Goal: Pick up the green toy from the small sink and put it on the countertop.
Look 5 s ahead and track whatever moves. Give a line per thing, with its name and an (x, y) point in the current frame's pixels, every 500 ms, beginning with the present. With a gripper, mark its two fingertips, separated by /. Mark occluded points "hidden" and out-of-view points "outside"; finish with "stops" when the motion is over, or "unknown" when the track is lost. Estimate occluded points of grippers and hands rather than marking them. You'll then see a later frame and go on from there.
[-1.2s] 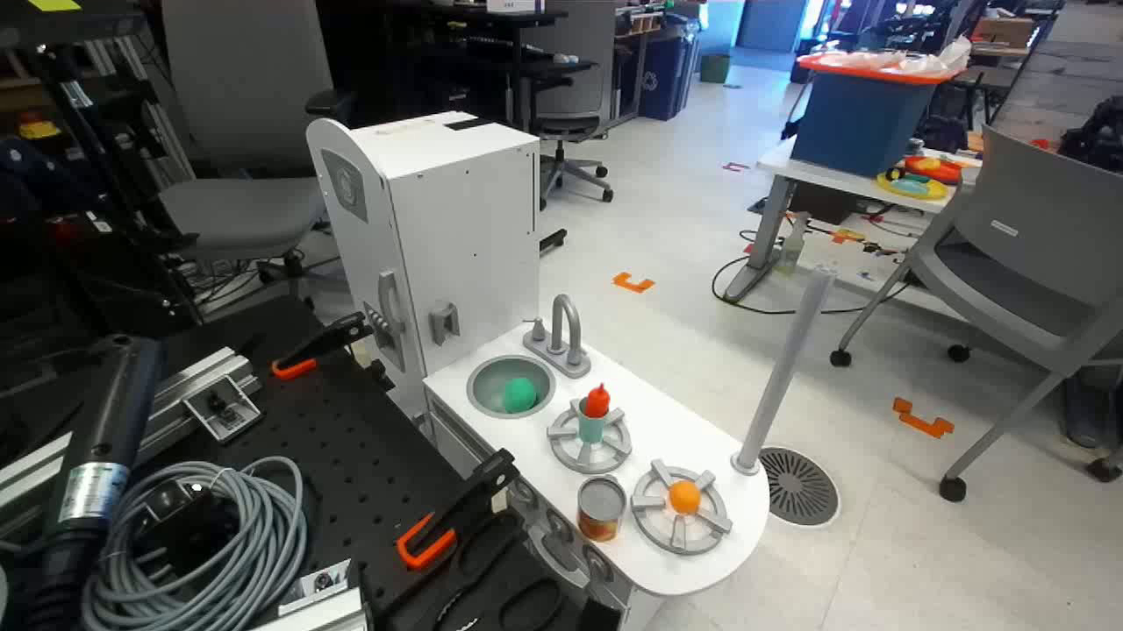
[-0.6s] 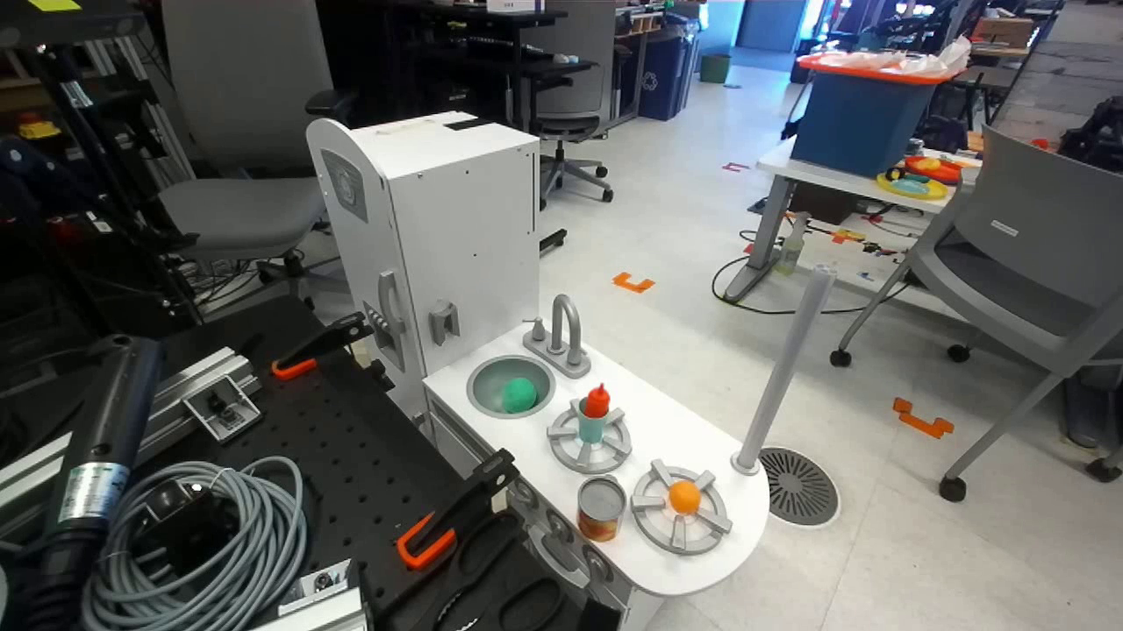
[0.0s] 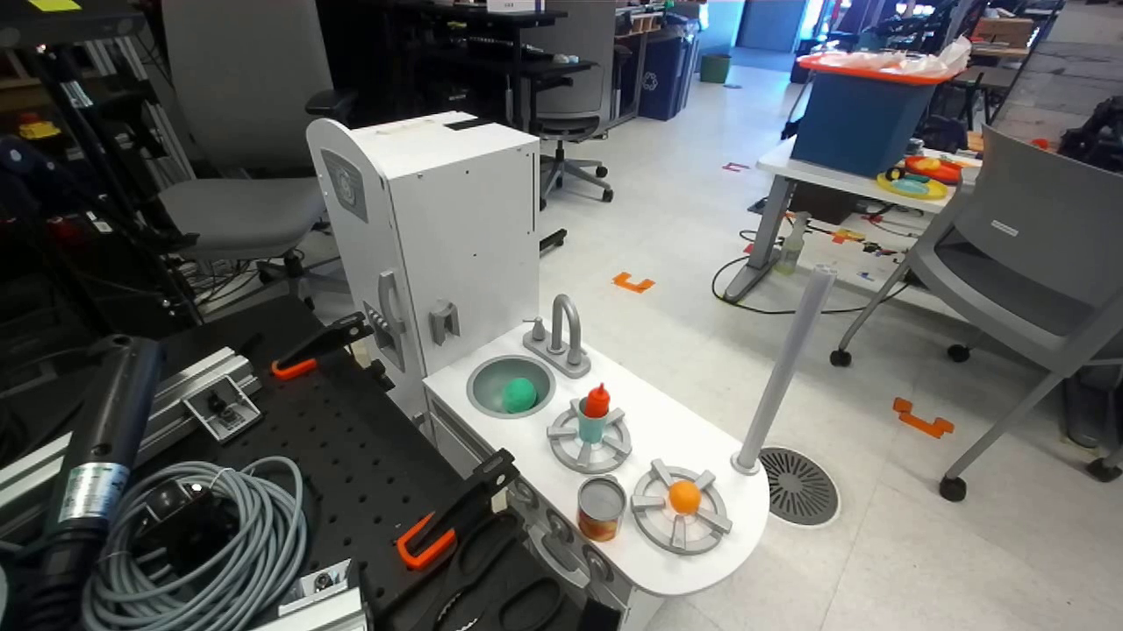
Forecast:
green plush toy: (518, 394) (518, 394) (518, 394) (518, 394) (518, 394) (518, 394) (518, 394) (518, 394) (516, 394) (501, 380) (500, 379)
gripper: outside (450, 157)/(385, 128) (530, 271)/(480, 242) (544, 345)/(499, 321) (542, 390)/(503, 367) (527, 407)/(490, 388) (532, 406)/(494, 393) (522, 406)/(505, 401) (517, 404)/(509, 401) (499, 384)/(492, 381) (488, 381)/(481, 376)

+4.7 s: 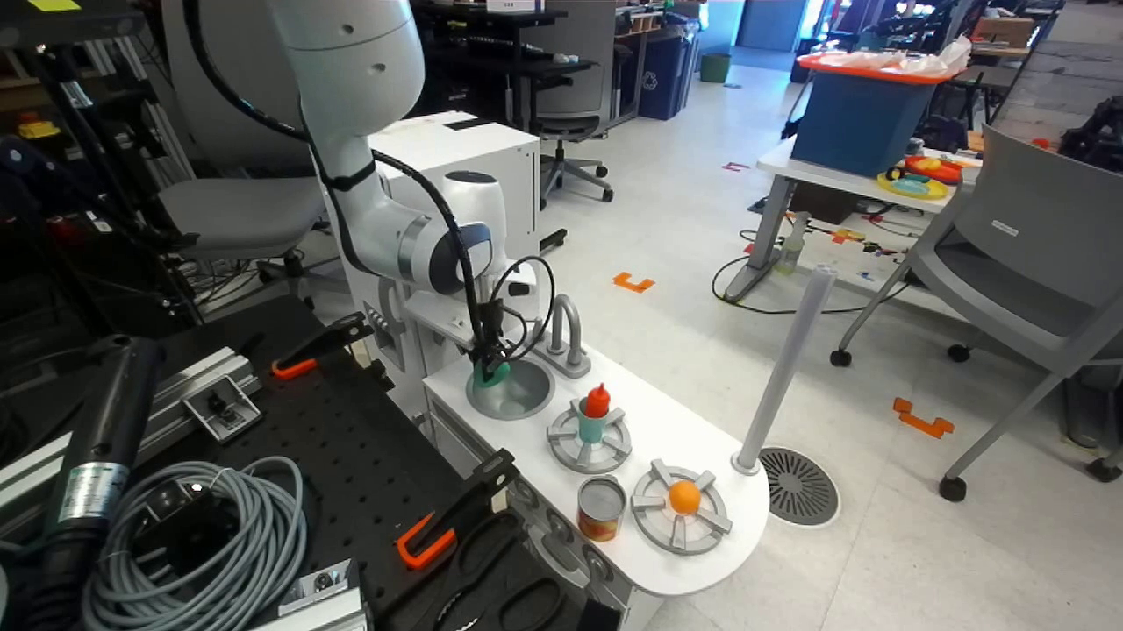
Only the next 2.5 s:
green plush toy: (493, 370) (506, 386) (528, 414) stops
gripper: (487, 377)/(480, 373) (499, 393)/(493, 387) (530, 431)/(525, 424) (522, 430)/(517, 423) (522, 436)/(511, 422) (498, 436)/(478, 406)

